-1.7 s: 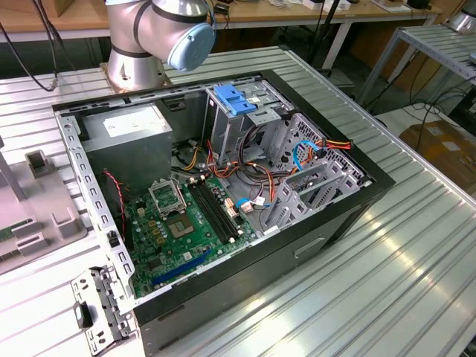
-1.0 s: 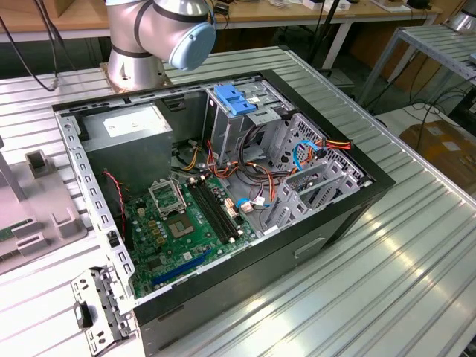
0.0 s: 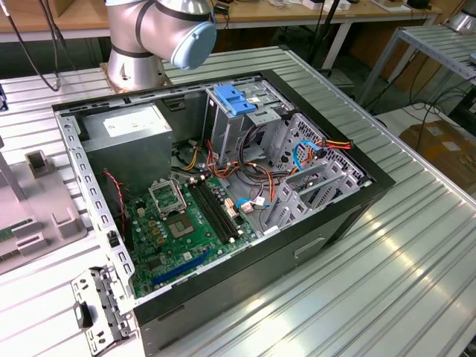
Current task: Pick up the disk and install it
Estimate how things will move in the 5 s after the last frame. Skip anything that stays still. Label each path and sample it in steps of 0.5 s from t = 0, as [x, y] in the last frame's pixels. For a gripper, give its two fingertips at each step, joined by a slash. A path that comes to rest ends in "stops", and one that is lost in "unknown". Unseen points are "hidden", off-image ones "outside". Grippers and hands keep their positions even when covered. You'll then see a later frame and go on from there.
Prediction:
hard disk in blue caddy: [1, 100] [3, 98] [4, 97] [4, 95] [5, 94] [6, 94] [7, 93] stops

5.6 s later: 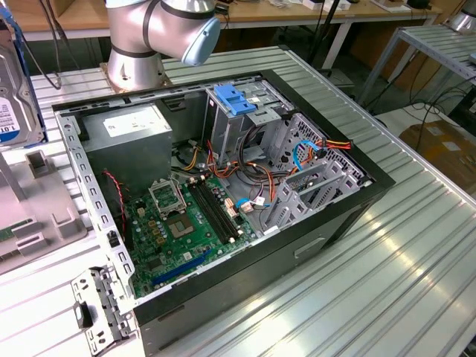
hard disk in blue caddy: [11, 96] [12, 98] [14, 101] [16, 103] [18, 105] [21, 108] [25, 111] [29, 113] [35, 114] [41, 115] [47, 116]
gripper: outside outside outside outside outside outside outside outside outside/[4, 124] [7, 107]/[14, 125] [21, 106]/[28, 124]

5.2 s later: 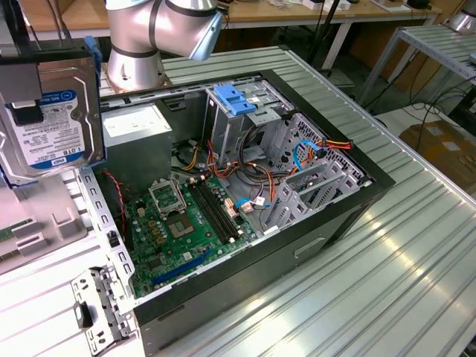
hard disk in blue caddy: [49, 117] [56, 116] [61, 116] [69, 116] [76, 116] [83, 117] [90, 117] [96, 118] [103, 119] [112, 120] [120, 121]
gripper: [26, 106]/[33, 123] [36, 105]/[43, 122] [45, 105]/[53, 122] [53, 105]/[61, 122] [63, 105]/[71, 122] [71, 106]/[80, 123] [78, 107]/[87, 123] [85, 107]/[94, 124] [92, 108]/[102, 125] [99, 109]/[108, 126] [106, 110]/[116, 126]

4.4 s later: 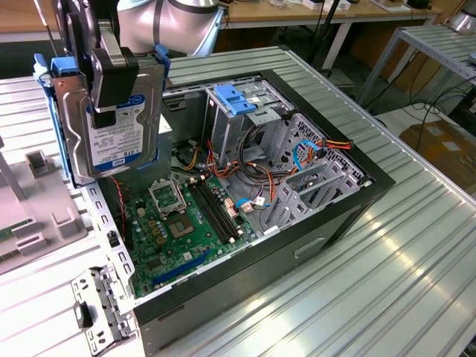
hard disk in blue caddy: [110, 120] [118, 121] [126, 121] [133, 121] [140, 121] [147, 122] [155, 122] [164, 123] [171, 124] [179, 125] [188, 129]
gripper: [98, 109]/[107, 126] [105, 110]/[114, 126] [112, 110]/[122, 127] [119, 110]/[129, 127] [125, 110]/[136, 127] [133, 110]/[143, 127] [142, 111]/[153, 127] [150, 111]/[161, 127] [160, 112]/[171, 128] [168, 114]/[179, 130] [175, 116]/[187, 133]

